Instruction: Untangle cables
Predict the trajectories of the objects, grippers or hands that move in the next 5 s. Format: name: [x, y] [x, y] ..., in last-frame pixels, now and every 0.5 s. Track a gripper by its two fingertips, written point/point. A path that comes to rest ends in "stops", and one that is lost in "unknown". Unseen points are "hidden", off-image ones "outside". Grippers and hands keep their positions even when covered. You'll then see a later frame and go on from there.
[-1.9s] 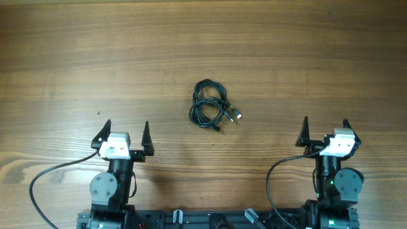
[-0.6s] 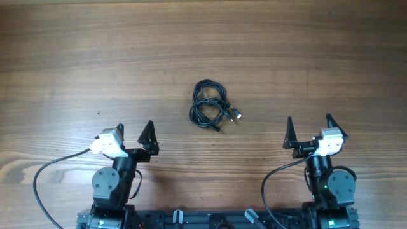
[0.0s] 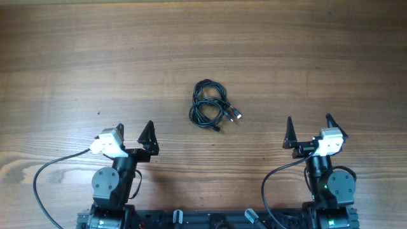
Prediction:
tangled black cables: [211, 106] [211, 106] [211, 106] [211, 106] [211, 106] [211, 106] [211, 106] [211, 106] [210, 106] [209, 107] [199, 90]
robot's left gripper: [123, 124]/[150, 122] [123, 124]/[150, 122] [123, 124]/[150, 122] [121, 117]/[151, 114] [128, 99]/[162, 96] [155, 98]/[187, 99] [172, 88]/[203, 90] [179, 96]/[206, 95] [183, 96]/[210, 95] [196, 95]/[197, 95] [183, 68]/[184, 68]

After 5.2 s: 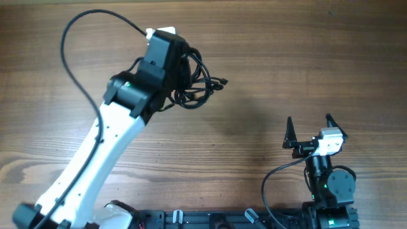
tangled black cables: [193, 80] [191, 83] [193, 86] [195, 89] [196, 80] [215, 75] [239, 80] [247, 85] [237, 83] [222, 80] [216, 82]
robot's left gripper: [178, 67]/[179, 67] [174, 72]/[174, 72] [176, 73]/[177, 73] [178, 77]/[179, 77] [174, 70]/[175, 70] [185, 72]/[185, 71] [215, 79]/[215, 78] [224, 87]/[224, 86] [219, 85]/[220, 85] [202, 82]/[203, 81] [193, 78]/[194, 78]
robot's right gripper: [290, 118]/[326, 114] [283, 118]/[318, 110] [270, 129]/[300, 112] [253, 113]/[275, 100] [251, 107]/[268, 99] [246, 122]/[258, 104] [246, 105]/[257, 98] [251, 91]/[268, 91] [258, 88]/[277, 93] [258, 90]/[278, 95] [254, 95]/[273, 98]

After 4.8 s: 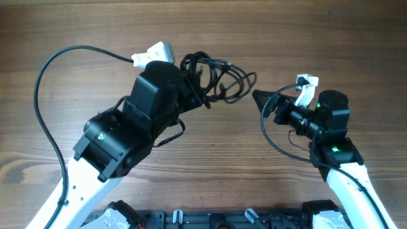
tangled black cables: [214, 78] [218, 87] [223, 94] [229, 89] [237, 82] [241, 86] [243, 86] [245, 87] [246, 89] [243, 93] [243, 96]
robot's left gripper: [197, 78]/[197, 78] [197, 78]/[197, 77] [205, 84]/[205, 84] [210, 82]/[210, 81] [214, 77]/[215, 76] [220, 80]/[220, 80] [222, 82]/[223, 81] [221, 81]/[221, 80] [226, 80]/[226, 79] [222, 80]/[222, 79] [218, 80]/[219, 80]
robot's right gripper: [254, 93]/[273, 96] [254, 97]/[273, 100] [254, 97]/[273, 101] [258, 100]/[268, 114] [259, 98]/[260, 120] [259, 102]/[260, 116] [263, 107]/[263, 108] [261, 103]/[261, 115] [260, 108]/[260, 110] [261, 116]/[261, 116] [272, 115]/[272, 115]

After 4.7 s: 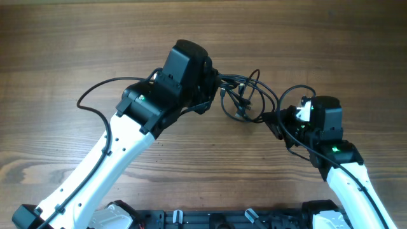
tangled black cables: [242, 95] [244, 97] [246, 98] [239, 100] [233, 101] [234, 104] [236, 107] [235, 107] [220, 104] [206, 106] [201, 107]
robot's left gripper: [218, 80]/[218, 80] [220, 81]/[220, 81] [217, 80]/[217, 80] [213, 79]/[213, 79] [213, 79]/[213, 79] [220, 84]/[220, 83] [224, 86]/[224, 86] [221, 85]/[221, 85] [199, 81]/[199, 81] [171, 81]/[171, 81] [164, 81]/[165, 80]
robot's right gripper: [264, 116]/[264, 116] [280, 115]/[280, 116] [286, 111]/[303, 122] [265, 107]/[288, 117] [255, 100]/[268, 113] [258, 102]/[261, 113] [261, 108]/[262, 110] [261, 111]/[261, 111] [260, 111]/[260, 111] [259, 113]/[260, 114] [254, 110]/[269, 129]

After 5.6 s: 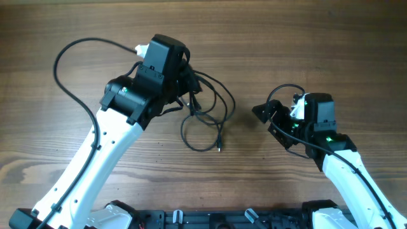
tangled black cables: [202, 107] [212, 116] [222, 124] [229, 129] [233, 127] [236, 113] [237, 110] [238, 110] [238, 113] stops
robot's left gripper: [188, 76]/[188, 76] [215, 93]/[215, 93] [226, 108]/[227, 108] [232, 112]/[234, 115] [218, 102]/[240, 124] [200, 110]/[232, 111] [215, 124]/[242, 102] [222, 116]/[242, 97] [221, 106]/[240, 88] [225, 105]/[244, 87] [229, 99]/[237, 91]
robot's right gripper: [254, 109]/[269, 127] [242, 108]/[259, 108] [238, 120]/[244, 103] [240, 112]/[241, 109] [243, 104]/[243, 104] [249, 94]/[250, 94] [249, 93]/[250, 93] [247, 92]/[247, 93] [245, 92]/[245, 93] stops

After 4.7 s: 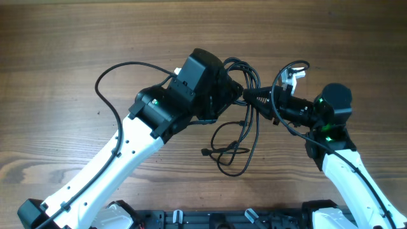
tangled black cables: [239, 114] [239, 115] [239, 115] [236, 114] [232, 115] [228, 122] [225, 127] stops
robot's left gripper: [226, 104]/[242, 89] [232, 96]/[233, 95] [232, 95]/[232, 95] [231, 94]/[231, 94] [226, 98]/[226, 98] [219, 107]/[219, 107] stops

